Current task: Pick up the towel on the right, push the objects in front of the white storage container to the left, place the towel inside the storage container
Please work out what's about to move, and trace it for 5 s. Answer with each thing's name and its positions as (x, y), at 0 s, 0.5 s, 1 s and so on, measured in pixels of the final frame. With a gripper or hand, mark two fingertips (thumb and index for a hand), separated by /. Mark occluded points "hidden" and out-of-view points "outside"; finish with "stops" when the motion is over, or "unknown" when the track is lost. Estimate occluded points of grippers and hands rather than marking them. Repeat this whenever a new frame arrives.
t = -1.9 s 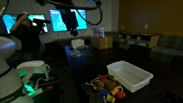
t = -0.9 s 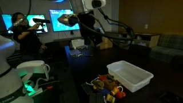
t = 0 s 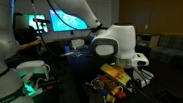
white towel: hidden hidden hidden hidden hidden hidden hidden hidden hidden (83, 101) (81, 97)
brown plush toy: (105, 84) (105, 84) (105, 84) (105, 84) (105, 84) (105, 84) (104, 84) hidden hidden (106, 79) (106, 78)
orange-yellow toy can: (114, 91) (114, 91) (114, 91) (114, 91) (114, 91) (114, 91) hidden hidden (114, 90) (112, 89) (109, 87)
hand on the left: (39, 40)/(42, 42) (38, 44)/(40, 46) (37, 47)/(39, 49) (33, 45)/(35, 47) (29, 43)/(32, 45) outside (28, 41)/(30, 43) (31, 41)/(33, 43) (35, 41)/(38, 42) (38, 41)/(40, 42) (40, 40)/(43, 41)
gripper: (133, 93)/(119, 83) outside outside outside outside outside outside outside outside outside (86, 97)/(85, 96)

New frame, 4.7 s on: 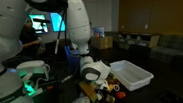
white towel: (83, 101) (81, 95) (79, 88) (78, 81) (81, 79) (92, 86) (109, 91) (126, 96) (143, 101) (134, 100) (121, 99)
brown plush toy: (106, 79) (105, 78) (104, 77) stops
yellow toy can: (110, 99) (110, 99) (110, 99) (110, 99) (110, 99) (110, 99) (110, 99) (110, 99) (110, 99) (109, 97) (108, 94)
orange-yellow toy can: (110, 88) (108, 87) (107, 87) stops
hand on the left: (38, 41)/(41, 42) (41, 39)/(44, 41) (44, 39)/(47, 40) (44, 36)/(46, 37) (39, 32)/(41, 33) (40, 34)/(42, 35) (41, 37)/(44, 38) (43, 40)/(45, 40) (44, 43)/(46, 43) (44, 42)/(47, 42) (45, 40)/(47, 41)
gripper: (87, 102)/(86, 101) (84, 94)/(84, 93) (82, 84)/(81, 83) (81, 75)/(81, 75) (85, 73)/(84, 72) (96, 77)/(95, 76) (120, 90)/(118, 88) outside/(136, 102) outside outside (123, 100)/(122, 99)

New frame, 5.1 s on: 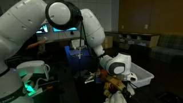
white towel: (117, 99) (107, 96) (99, 90) (97, 85) (97, 82) (97, 79) (103, 83) (109, 89) (112, 94) (114, 95) (110, 94)
brown plush toy: (104, 76) (103, 76) (101, 73) (99, 71) (98, 69) (97, 67) (96, 67) (96, 67) (96, 67) (96, 67) hidden
yellow toy can: (108, 94) (100, 89) (93, 84) (90, 81) (89, 79) (88, 78) stops
orange-yellow toy can: (107, 86) (102, 84) (96, 80) (93, 77) (92, 75) (90, 74) stops
hand on the left: (45, 40)/(47, 41) (47, 41)/(49, 41) (49, 40)/(51, 41) (48, 38)/(50, 39) (45, 36)/(48, 37) (43, 33)/(45, 34) (42, 35)/(44, 36) (45, 39)/(47, 40) (49, 42)/(52, 43) (49, 43)/(51, 44) (48, 42)/(50, 44)
gripper: (121, 99)/(120, 98) (112, 92)/(111, 91) (105, 84)/(104, 84) (99, 78)/(98, 77) (95, 73)/(95, 72) (101, 71)/(100, 70) (110, 74)/(109, 73) (118, 86)/(117, 85) (122, 92)/(121, 91) (126, 93)/(124, 92) (125, 93)/(123, 92)

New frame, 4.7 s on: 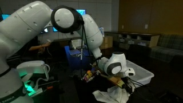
white towel: (114, 95) (108, 93) (102, 91) (99, 89) (98, 87) (99, 85) (99, 84) (97, 80) (97, 81) (102, 85) (106, 88)
hand on the left: (48, 43)/(50, 44) (47, 42)/(49, 44) (46, 42)/(48, 43) (49, 41)/(51, 43) (50, 41)/(52, 43) (51, 42)/(53, 43) (53, 42)/(55, 43) (51, 41)/(53, 42) (44, 38)/(47, 39) (45, 41)/(47, 42) (48, 43)/(50, 44)
gripper: (126, 93)/(124, 92) (123, 92)/(122, 91) (112, 87)/(111, 86) (109, 85)/(108, 84) (110, 82)/(110, 81) (111, 82)/(110, 81) (110, 80)/(109, 79) (106, 76)/(106, 75) (109, 76)/(108, 75) (114, 82)/(113, 81) (120, 88)/(119, 87)

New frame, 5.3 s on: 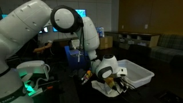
white towel: (108, 88) (107, 87) (103, 84) (99, 80) (97, 77) (98, 75) (105, 69) (112, 61) (119, 56) (126, 64) (132, 72)
hand on the left: (50, 43)/(52, 44) (50, 42)/(52, 44) (51, 42)/(53, 43) (53, 41)/(55, 42) (51, 38)/(53, 39) (47, 32)/(49, 33) (46, 27)/(48, 28) (51, 26)/(53, 27) (57, 25)/(59, 26) (55, 26)/(57, 27) (54, 28)/(56, 28)
gripper: (121, 88)/(120, 87) (120, 85)/(119, 84) (115, 80)/(114, 80) (109, 76)/(108, 75) (105, 71)/(105, 71) (105, 67)/(104, 67) (110, 60)/(109, 60) (115, 52)/(114, 52) (123, 45)/(122, 44) (134, 44)/(133, 44) (139, 53)/(134, 51)

